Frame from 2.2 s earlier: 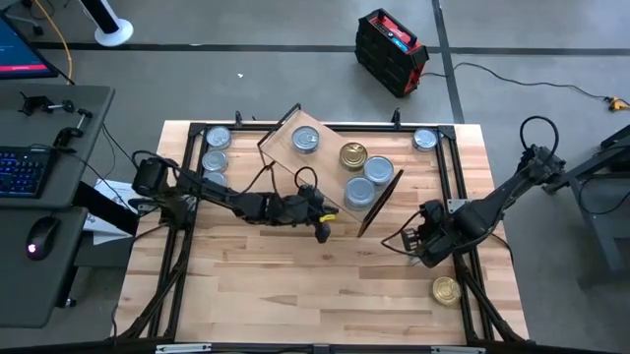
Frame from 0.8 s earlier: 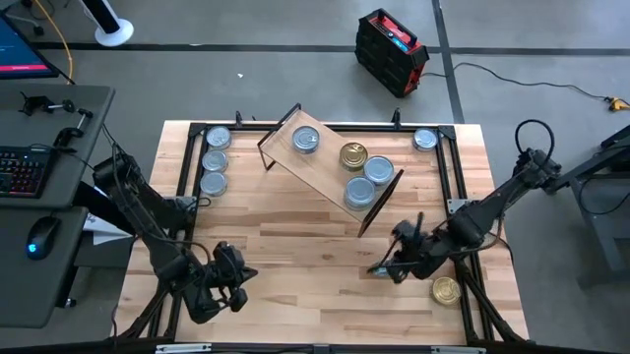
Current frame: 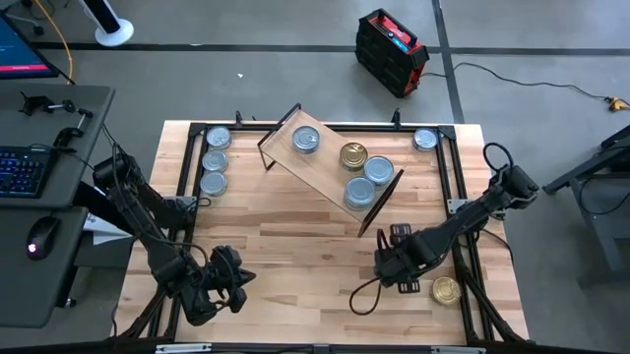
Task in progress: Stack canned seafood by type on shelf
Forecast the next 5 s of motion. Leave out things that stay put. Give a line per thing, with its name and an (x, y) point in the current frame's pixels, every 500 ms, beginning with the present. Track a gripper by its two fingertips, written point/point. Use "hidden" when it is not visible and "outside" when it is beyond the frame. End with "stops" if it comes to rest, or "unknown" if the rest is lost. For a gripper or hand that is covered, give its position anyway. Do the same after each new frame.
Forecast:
silver can: hidden hidden (390, 239) (410, 158) (381, 164) stops
robot's left gripper: (255, 276)/(255, 276) (255, 276)/(255, 276) (261, 267)/(261, 267) (273, 260)/(273, 260) (272, 263)/(272, 263) (272, 263)/(272, 263) (276, 255)/(276, 255) (280, 251)/(280, 251) (282, 260)/(282, 260) (260, 232)/(260, 232) (227, 191)/(227, 191)
robot's right gripper: (398, 271)/(396, 250) (416, 265)/(415, 251) (393, 244)/(395, 236) (416, 154)/(419, 156) (383, 162)/(386, 167) (381, 164)/(387, 170) (377, 164)/(387, 169) (389, 162)/(402, 164) (382, 186)/(391, 181) (393, 254)/(393, 254) (369, 272)/(369, 272)

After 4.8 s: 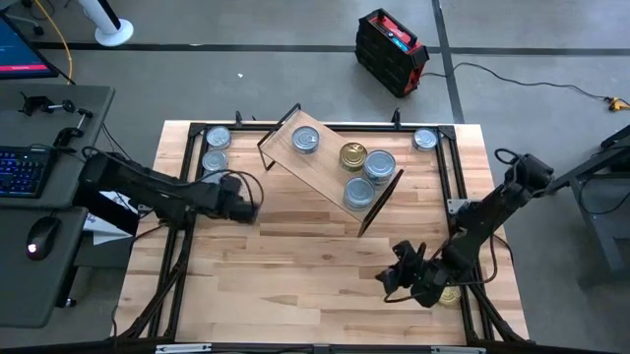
silver can: (214, 184) hidden (265, 229) (274, 255) (281, 272) (281, 272) (283, 272) (282, 272) (284, 270) (291, 269) (292, 261)
robot's left gripper: (237, 200)/(237, 200) (219, 182)/(219, 182) (238, 201)/(238, 201) (278, 264)/(278, 264) (264, 283)/(264, 283) (268, 276)/(268, 276) (271, 275)/(271, 275) (272, 273)/(272, 273) (284, 275)/(284, 275) (292, 276)/(292, 276) (284, 274)/(284, 274)
robot's right gripper: (376, 278)/(376, 278) (364, 272)/(364, 272) (365, 277)/(365, 277) (353, 275)/(353, 275) (328, 282)/(328, 282) (310, 286)/(310, 286) (300, 274)/(300, 274) (288, 274)/(288, 274) (284, 275)/(284, 275) (297, 262)/(297, 262) (301, 258)/(302, 257)

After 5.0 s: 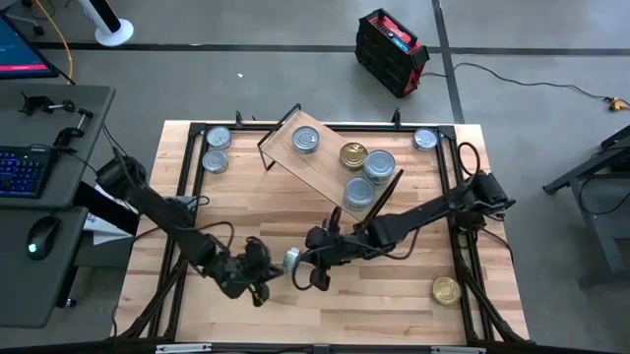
silver can: (292, 261) (293, 258) hidden hidden hidden (371, 215) (367, 212) (362, 197) (360, 190) stops
robot's left gripper: (284, 274)/(284, 274) (272, 264)/(272, 264) (269, 269)/(269, 269) (268, 269)/(268, 269) (267, 270)/(267, 270) (268, 263)/(268, 263) (271, 257)/(271, 257) (270, 259)/(270, 259) (270, 259)/(270, 259) (270, 259)/(270, 259) (269, 264)/(269, 264)
robot's right gripper: (301, 258)/(302, 257) (294, 263)/(292, 247) (298, 257)/(289, 242) (303, 262)/(295, 248) (302, 270)/(300, 262) (353, 248)/(353, 240) (378, 211)/(381, 210) (367, 189)/(370, 191) (368, 187)/(374, 190) (368, 190)/(377, 192) (383, 235)/(391, 229)

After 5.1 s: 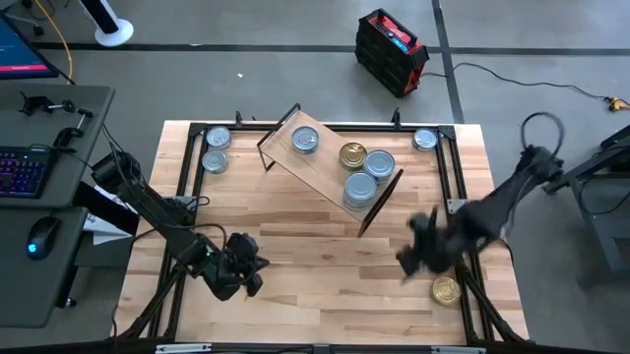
gold can: (446, 291) hidden hidden hidden (307, 278) (307, 279) (306, 279) (299, 282) (296, 283) hidden hidden
robot's left gripper: (269, 263)/(269, 263) (277, 268)/(277, 268) (278, 271)/(278, 271) (279, 266)/(279, 266) (291, 280)/(291, 280) (293, 280)/(293, 280) (296, 278)/(296, 278) (296, 277)/(296, 277) (300, 279)/(300, 279) (306, 278)/(306, 278) (306, 278)/(306, 278)
robot's right gripper: (396, 257)/(405, 252) (450, 299)/(450, 299) (409, 299)/(409, 299) (317, 286)/(317, 286) (325, 279)/(325, 279) (326, 282)/(326, 282) (323, 282)/(323, 282) (310, 283)/(310, 283) (303, 282)/(303, 282) (305, 277)/(305, 277) (315, 278)/(315, 278)

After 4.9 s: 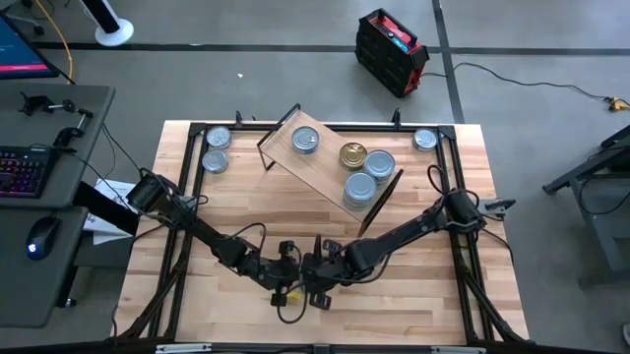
gold can: hidden hidden (314, 279) hidden hidden hidden hidden hidden hidden (416, 227) (453, 128)
robot's left gripper: (306, 278)/(306, 278) (307, 279)/(307, 279) (298, 275)/(298, 275) (267, 263)/(267, 263) (258, 262)/(258, 262) (257, 262)/(257, 262) (256, 264)/(256, 264) (256, 264)/(256, 264) (256, 264)/(256, 264) (261, 262)/(261, 262) (275, 253)/(275, 253)
robot's right gripper: (313, 277)/(313, 277) (321, 279)/(321, 279) (332, 273)/(332, 273) (303, 281)/(303, 281) (306, 268)/(306, 268) (313, 258)/(320, 256) (306, 251)/(325, 247) (311, 258)/(326, 254) (326, 263)/(332, 258) (416, 256)/(424, 254) (452, 136)/(455, 139)

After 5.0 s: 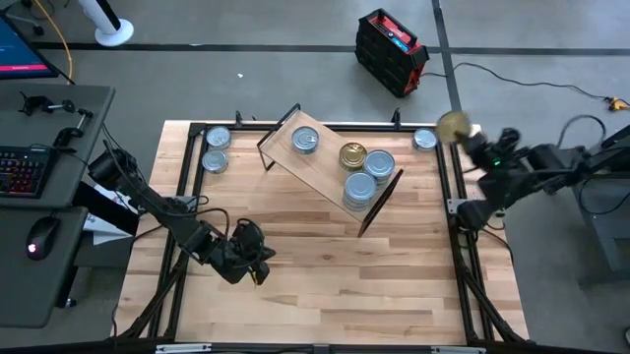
gold can: (453, 128) (451, 133) (437, 126) (412, 106) (397, 84) (366, 94) (359, 124) (356, 143) (354, 150) stops
robot's left gripper: (275, 253)/(275, 253) (286, 249)/(286, 249) (291, 246)/(291, 246) (292, 241)/(292, 241) (284, 227)/(284, 227) (282, 220)/(282, 220) stops
robot's right gripper: (452, 136)/(455, 139) (453, 139)/(455, 142) (441, 135)/(443, 137) (412, 107)/(415, 109) (405, 74)/(405, 77) (368, 96)/(369, 98) (372, 124)/(370, 126) (364, 141)/(364, 143) (362, 148)/(363, 153) stops

